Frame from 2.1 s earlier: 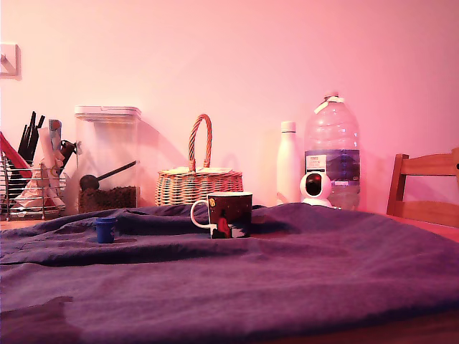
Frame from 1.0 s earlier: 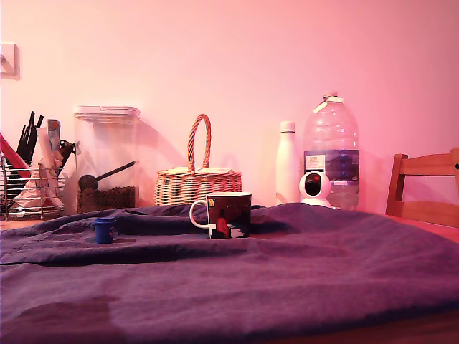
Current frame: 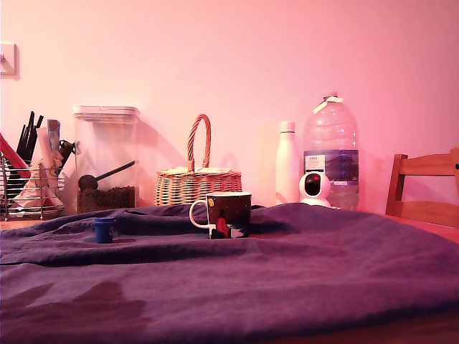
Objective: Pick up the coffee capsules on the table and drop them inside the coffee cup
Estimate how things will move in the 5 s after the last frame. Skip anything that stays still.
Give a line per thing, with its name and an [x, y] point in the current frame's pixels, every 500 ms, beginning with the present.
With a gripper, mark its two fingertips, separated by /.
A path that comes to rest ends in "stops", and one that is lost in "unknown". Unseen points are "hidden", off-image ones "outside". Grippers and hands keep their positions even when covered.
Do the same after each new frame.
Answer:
blue coffee capsule: [105, 230] [105, 230] [105, 230] [105, 230] [105, 230] [105, 230] [105, 230] [105, 230] hidden hidden [111, 221]
gripper: outside outside/[11, 169] outside/[29, 178] [19, 200]/[58, 196] [57, 217]/[91, 214] [71, 223]/[103, 220] [78, 220]/[108, 217] [90, 229]/[119, 227] [92, 230]/[120, 228] [99, 233]/[117, 233] [110, 229]/[121, 229]

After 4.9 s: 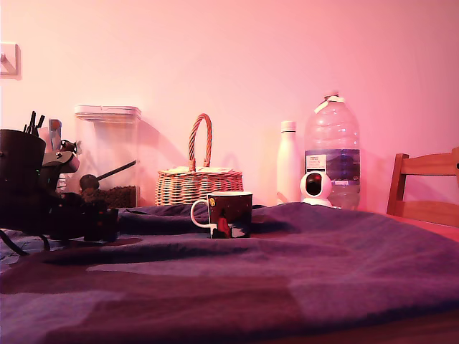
blue coffee capsule: [108, 229] [131, 184] [168, 132] [179, 136] [211, 107] [223, 130] [226, 152] [225, 173] hidden hidden hidden
gripper: [107, 230]/[118, 229] [121, 169]/[131, 167] [166, 137]/[176, 133] [177, 139]/[187, 136] [206, 114]/[216, 110] [222, 150]/[232, 146] [227, 169]/[237, 165] [224, 186]/[234, 184] [220, 187]/[238, 183] [224, 186]/[235, 184] [224, 150]/[224, 150]

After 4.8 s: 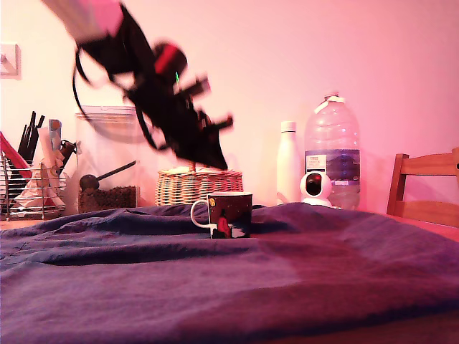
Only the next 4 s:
gripper: [227, 174]/[228, 173] [215, 144]/[215, 144] [199, 116]/[200, 116] [152, 153]/[152, 153] [94, 172]/[94, 172] [41, 182]/[41, 182] [2, 172]/[2, 172] outside outside

